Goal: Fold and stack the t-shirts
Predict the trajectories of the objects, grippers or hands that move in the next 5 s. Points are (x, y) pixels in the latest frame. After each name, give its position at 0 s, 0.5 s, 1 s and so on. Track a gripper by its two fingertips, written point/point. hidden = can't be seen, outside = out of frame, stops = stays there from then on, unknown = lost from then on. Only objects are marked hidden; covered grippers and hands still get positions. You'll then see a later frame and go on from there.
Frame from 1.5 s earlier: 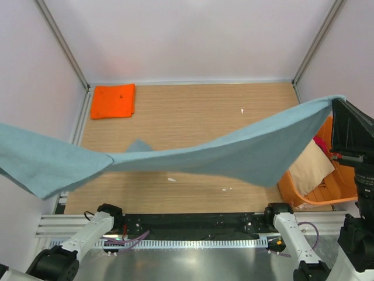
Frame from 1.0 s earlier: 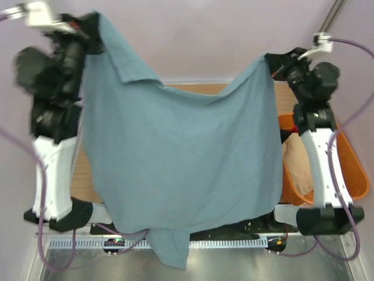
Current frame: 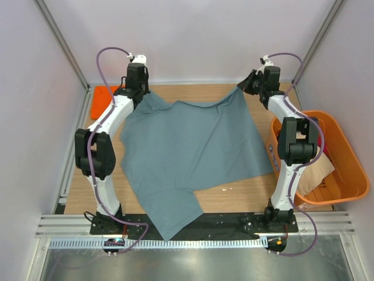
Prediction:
grey-blue t-shirt: (185, 151) (187, 154) (188, 158) (189, 160) stops
robot's left gripper: (142, 86)/(142, 86) (127, 92)/(127, 92) (129, 119)/(129, 119) (129, 138)/(129, 138) (128, 149)/(128, 149) (119, 150)/(132, 141) (116, 125)/(123, 121) (119, 127)/(126, 123) (121, 130)/(128, 126) (124, 129)/(127, 127) (124, 129)/(124, 129)
robot's right gripper: (238, 86)/(238, 86) (242, 91)/(242, 91) (249, 98)/(249, 98) (253, 103)/(253, 103) (254, 110)/(254, 110) (256, 102)/(264, 106) (246, 103)/(252, 106) (239, 109)/(247, 111) (240, 111)/(249, 113) (240, 112)/(248, 114) (243, 109)/(245, 110)

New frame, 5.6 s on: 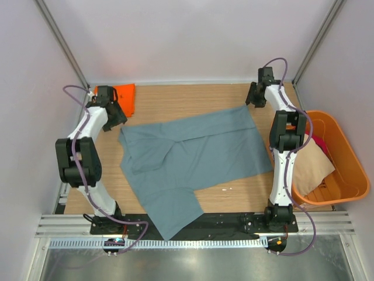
robot's left gripper: (112, 129)/(123, 123) (125, 161)/(134, 154) (129, 167)/(139, 158) (132, 168)/(140, 161) (138, 161)/(138, 161) (137, 158)/(137, 158) (136, 161)/(136, 161) (137, 167)/(137, 167) (134, 171)/(138, 167) (121, 146)/(130, 138) (120, 140)/(127, 134)
robot's right gripper: (247, 105)/(255, 107) (214, 113)/(222, 117) (168, 154)/(174, 155) (161, 163)/(167, 163) (160, 159)/(160, 159) (162, 162)/(162, 162) (164, 162)/(164, 162) (166, 165)/(166, 165) (166, 166)/(168, 166) (209, 120)/(217, 122) (242, 103)/(250, 104)

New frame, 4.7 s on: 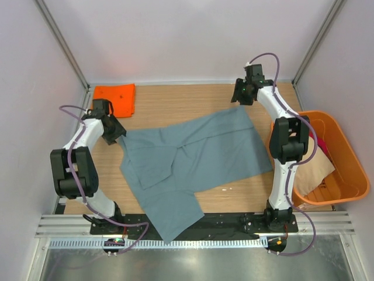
robot's left gripper: (118, 141)/(125, 136) (122, 137)/(128, 131) (127, 147)/(131, 143) (136, 178)/(141, 174) (138, 184)/(143, 180) (141, 182)/(145, 179) (143, 182)/(144, 181) (144, 173)/(144, 173) (142, 172)/(142, 172) (140, 164)/(140, 164) (136, 124)/(136, 124)
robot's right gripper: (232, 102)/(240, 104) (242, 107)/(248, 108) (243, 107)/(251, 110) (240, 115)/(247, 120) (240, 119)/(247, 123) (239, 119)/(247, 124) (239, 119)/(247, 123) (244, 127)/(248, 131) (246, 126)/(251, 129) (249, 123)/(249, 123) (242, 99)/(242, 99)

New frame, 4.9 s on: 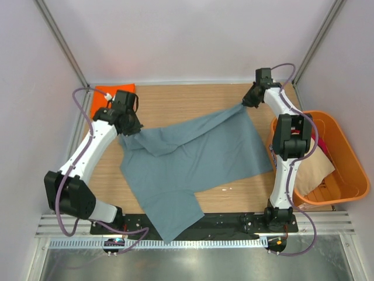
grey-blue t-shirt: (189, 162) (186, 154) (186, 150) (187, 147) (188, 149) (191, 154) (192, 156) stops
robot's left gripper: (137, 131)/(137, 131) (128, 96)/(128, 96) (126, 88)/(126, 88) (134, 87)/(134, 87) (132, 99)/(132, 99) (131, 118)/(131, 118) (129, 134)/(129, 134) (132, 146)/(132, 146) (135, 151)/(135, 151) stops
robot's right gripper: (244, 104)/(244, 104) (234, 89)/(234, 89) (233, 80)/(233, 80) (241, 78)/(241, 78) (238, 88)/(238, 88) (245, 96)/(245, 96) (249, 105)/(249, 105) (251, 112)/(251, 112) (251, 115)/(251, 115) (251, 116)/(251, 116) (250, 118)/(251, 118)

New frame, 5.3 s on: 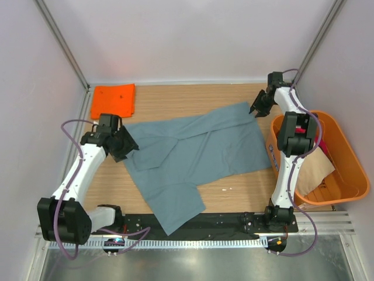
grey-blue t-shirt: (192, 157) (192, 157) (192, 157) (192, 157) (192, 157) (192, 156) (190, 155) (189, 153) (188, 151) stops
robot's left gripper: (128, 156)/(137, 148) (121, 128)/(132, 123) (121, 128)/(131, 125) (129, 129)/(129, 129) (128, 129)/(128, 129) (129, 130)/(129, 130) (124, 128)/(124, 128) (120, 126)/(120, 126) (115, 127)/(122, 123) (121, 129)/(135, 123) (152, 152)/(163, 153)
robot's right gripper: (250, 113)/(255, 116) (244, 101)/(251, 104) (243, 99)/(248, 101) (244, 100)/(244, 100) (243, 101)/(247, 102) (245, 103)/(245, 103) (247, 102)/(247, 102) (247, 101)/(247, 101) (247, 95)/(251, 98) (236, 104)/(242, 107) (191, 136)/(195, 138)

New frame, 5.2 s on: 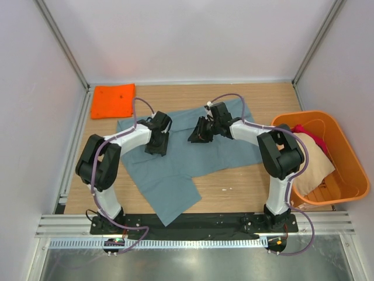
robot's left gripper: (153, 154)/(162, 155) (153, 144)/(153, 145) (145, 137)/(146, 137) (142, 132)/(151, 133) (137, 147)/(146, 146) (140, 157)/(150, 153) (137, 161)/(143, 157) (141, 159)/(145, 156) (141, 155)/(145, 152) (139, 154)/(143, 151) (139, 156)/(142, 154)
robot's right gripper: (189, 140)/(192, 141) (178, 135)/(180, 136) (166, 134)/(167, 136) (156, 139)/(158, 142) (153, 136)/(155, 139) (156, 139)/(159, 141) (159, 144)/(162, 146) stops

